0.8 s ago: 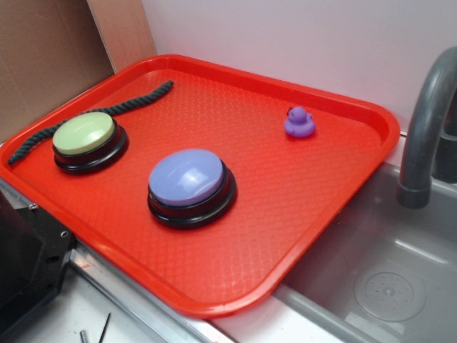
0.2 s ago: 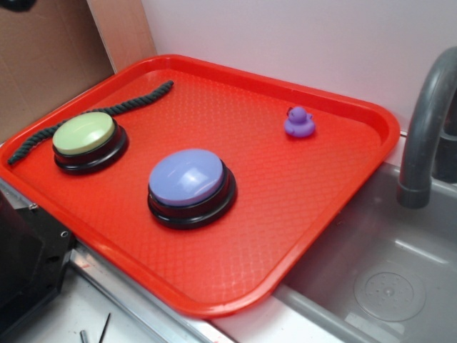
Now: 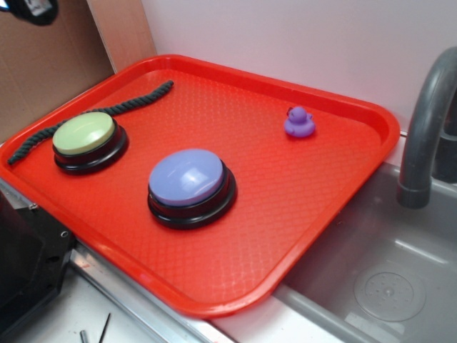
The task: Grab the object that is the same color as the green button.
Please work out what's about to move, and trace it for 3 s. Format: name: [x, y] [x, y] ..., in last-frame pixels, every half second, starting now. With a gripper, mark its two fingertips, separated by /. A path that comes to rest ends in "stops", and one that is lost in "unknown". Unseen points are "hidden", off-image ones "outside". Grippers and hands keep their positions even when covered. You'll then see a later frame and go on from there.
robot's right gripper: [14, 8]/[48, 18] [60, 35]/[83, 48] [86, 64]/[106, 78] [107, 94]/[131, 109] [117, 101]/[139, 113] [124, 104]/[134, 108] [125, 106]/[133, 109]

